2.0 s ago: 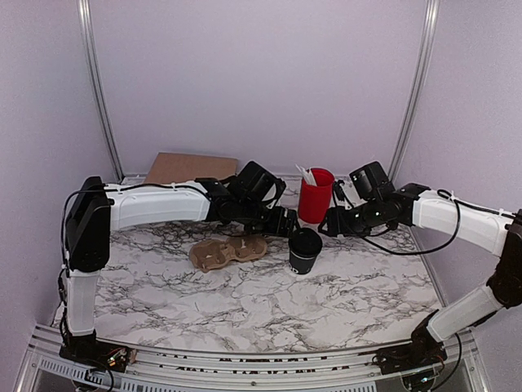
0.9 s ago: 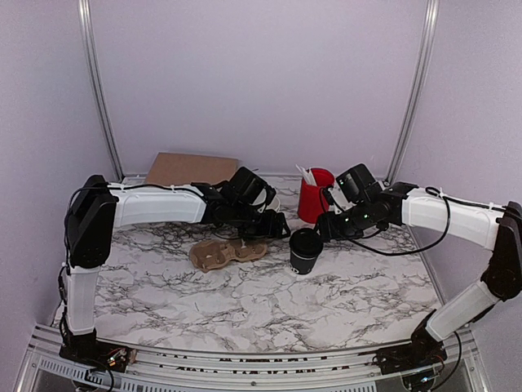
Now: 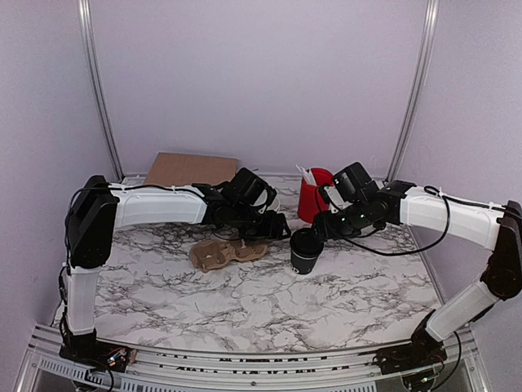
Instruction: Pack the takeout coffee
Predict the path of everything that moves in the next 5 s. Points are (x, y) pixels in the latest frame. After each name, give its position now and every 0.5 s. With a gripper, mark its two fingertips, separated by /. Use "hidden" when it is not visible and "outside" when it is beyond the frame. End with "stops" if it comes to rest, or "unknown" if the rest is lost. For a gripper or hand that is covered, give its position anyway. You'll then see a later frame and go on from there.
robot's left gripper: (268, 237)/(290, 236) (268, 236)/(290, 235) (269, 237)/(290, 235) (270, 237)/(291, 236) (273, 234)/(293, 233) (276, 237)/(294, 236) (279, 238)/(294, 237) (281, 238)/(292, 238) stops
robot's right gripper: (310, 234)/(329, 232) (311, 235)/(326, 234) (312, 235)/(324, 234) (313, 236)/(323, 235) (314, 238)/(322, 237) stops

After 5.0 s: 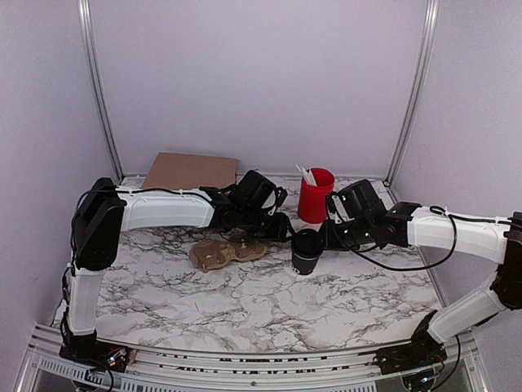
robot's left gripper: (284, 238)/(294, 238) (286, 234)/(298, 235) (284, 228)/(298, 228) (287, 236)/(304, 238) stops
robot's right gripper: (314, 240)/(321, 241) (313, 230)/(322, 230) (327, 225)/(336, 226) (330, 237)/(338, 239) (328, 238)/(335, 240) (325, 240)/(333, 241) (323, 242)/(330, 244) (322, 244)/(329, 245) (321, 248)/(327, 249) (324, 248)/(332, 249) (324, 238)/(331, 239)

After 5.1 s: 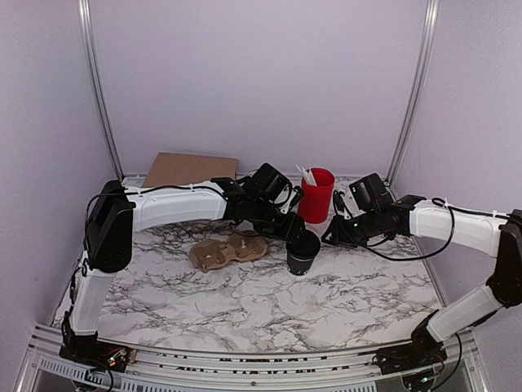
robot's left gripper: (291, 237)/(306, 240) (291, 237)/(306, 240) (292, 238)/(307, 241) (293, 238)/(307, 241) (293, 237)/(308, 240) (287, 234)/(307, 238) (285, 231)/(305, 235) (279, 232)/(299, 236) (279, 236)/(296, 238) stops
robot's right gripper: (323, 239)/(329, 240) (320, 237)/(327, 238) (318, 238)/(325, 239) (318, 242)/(325, 243) (320, 244)/(327, 245) (320, 248)/(327, 249) (313, 254)/(321, 256) (323, 233)/(330, 235) (319, 230)/(326, 231) (316, 231)/(323, 232) (317, 237)/(323, 239)

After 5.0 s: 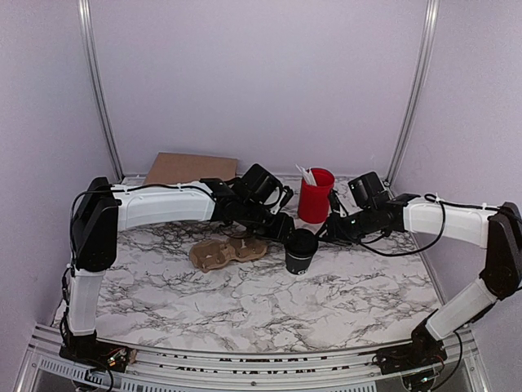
robot's left gripper: (281, 237)/(296, 240) (282, 237)/(296, 239) (283, 236)/(297, 238) (285, 234)/(299, 236) (282, 231)/(298, 234) (268, 238)/(284, 241) (272, 251)/(287, 256) (274, 260)/(289, 266) (270, 251)/(285, 256) (262, 242)/(276, 245) (256, 242)/(271, 245)
robot's right gripper: (317, 237)/(323, 239) (315, 241)/(321, 243) (315, 241)/(321, 242) (315, 247)/(322, 248) (319, 238)/(326, 239) (314, 232)/(322, 233) (310, 233)/(317, 234) (310, 233)/(317, 234) (310, 233)/(318, 234) (313, 230)/(320, 231) (306, 211)/(316, 210)

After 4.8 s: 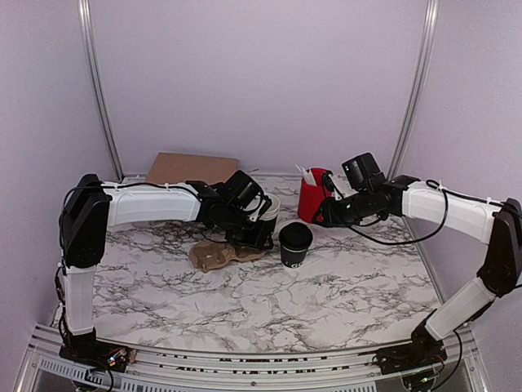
robot's left gripper: (257, 244)/(272, 247) (260, 239)/(274, 241) (262, 239)/(277, 240) (261, 239)/(276, 241) (260, 237)/(274, 238) (259, 238)/(274, 240) (262, 237)/(276, 238) (264, 240)/(278, 240) (266, 244)/(279, 244) (268, 244)/(280, 244) (271, 244)/(280, 244)
robot's right gripper: (312, 220)/(322, 220) (298, 219)/(310, 216) (291, 223)/(305, 220) (290, 226)/(304, 224) (291, 233)/(305, 232) (299, 233)/(313, 234) (311, 231)/(321, 233) (309, 231)/(317, 233) (309, 233)/(316, 235) stops

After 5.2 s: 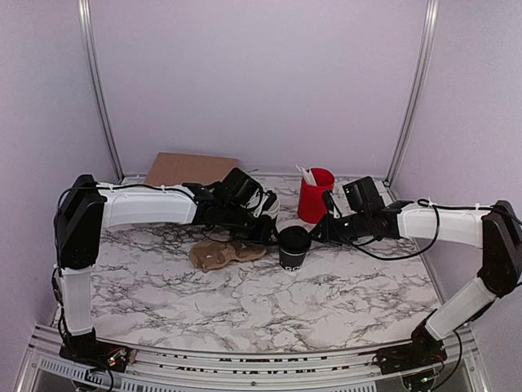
robot's left gripper: (271, 244)/(280, 244) (271, 244)/(280, 244) (271, 240)/(281, 241) (272, 235)/(283, 236) (275, 232)/(286, 232) (272, 233)/(283, 234) (271, 236)/(282, 237) (274, 239)/(285, 240) stops
robot's right gripper: (309, 237)/(313, 238) (308, 237)/(312, 238) (310, 237)/(315, 238) (311, 240)/(317, 241) (313, 237)/(320, 238) (321, 230)/(328, 232) (318, 229)/(325, 231) (317, 229)/(323, 231) (316, 229)/(322, 231) (317, 233)/(322, 235) (315, 234)/(321, 236)

